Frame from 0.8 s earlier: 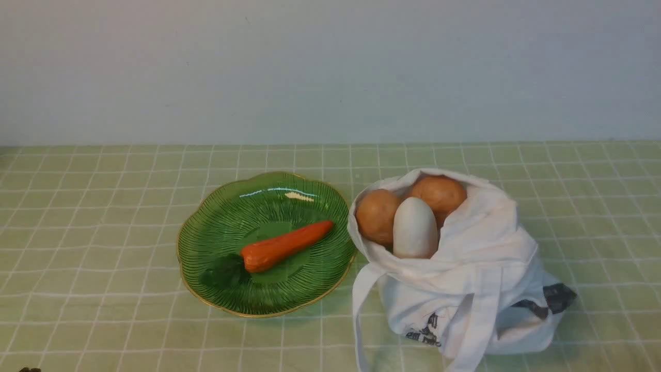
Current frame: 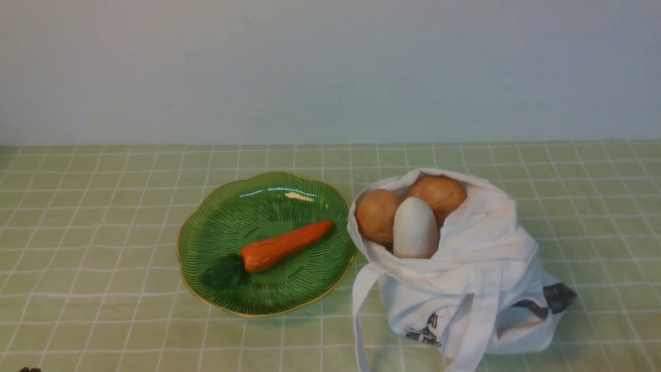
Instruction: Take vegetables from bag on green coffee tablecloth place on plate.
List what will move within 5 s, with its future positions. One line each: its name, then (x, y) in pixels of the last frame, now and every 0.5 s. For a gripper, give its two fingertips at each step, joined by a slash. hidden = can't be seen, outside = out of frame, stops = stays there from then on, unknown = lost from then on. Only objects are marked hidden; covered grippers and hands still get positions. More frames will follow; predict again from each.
white radish with green leaves: (415, 237) (415, 237) (415, 237) (415, 237) (415, 237) (415, 237) (414, 237) (413, 237) (376, 209) (315, 162) (283, 237)
robot's right gripper: outside outside outside outside outside (482, 134)/(483, 134) (404, 201)/(426, 194) (383, 229)/(427, 214) (411, 215)/(446, 200) (309, 113)/(349, 106) (261, 227)/(295, 221)

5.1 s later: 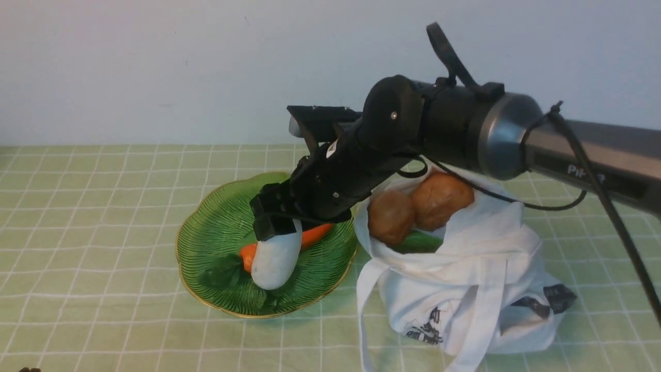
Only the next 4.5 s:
white radish with green leaves: (277, 253) (295, 254) (306, 255) stops
robot's right gripper: (262, 230)/(296, 224) (286, 184)/(335, 160) outside outside outside outside outside outside outside outside

